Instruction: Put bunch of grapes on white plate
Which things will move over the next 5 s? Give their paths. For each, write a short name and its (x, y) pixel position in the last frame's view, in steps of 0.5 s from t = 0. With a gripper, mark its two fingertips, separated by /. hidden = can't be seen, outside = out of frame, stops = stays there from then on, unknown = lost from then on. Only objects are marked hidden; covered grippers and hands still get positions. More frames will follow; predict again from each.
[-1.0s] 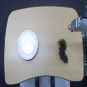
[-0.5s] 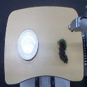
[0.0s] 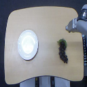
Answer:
bunch of dark grapes: (63, 51) (63, 51) (63, 51) (63, 51) (63, 51) (63, 51) (62, 50) (61, 50) (59, 47) (56, 43) (51, 41)
robot gripper: (70, 32)/(79, 32) (63, 38)/(72, 39) (58, 46)/(68, 47) (57, 50)/(67, 51) (57, 50)/(66, 50) (58, 50)/(66, 50) (58, 49)/(65, 49) (59, 48)/(63, 48) (57, 45)/(61, 45) (55, 42)/(58, 42) (50, 39)/(54, 39)

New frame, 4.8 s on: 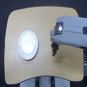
bunch of dark grapes: (55, 41) (47, 40) (38, 41) (34, 44) (30, 46) (28, 45) (28, 43) (29, 43) stops
robot gripper: (53, 40)/(57, 40) (45, 38)/(49, 38) (35, 39)/(40, 39) (32, 42)/(36, 42) (28, 44)/(32, 44) (27, 43)/(30, 43) (27, 41)/(31, 41) (27, 40)/(32, 41) (24, 41)/(34, 41) (22, 38)/(32, 38) (20, 34)/(31, 35)

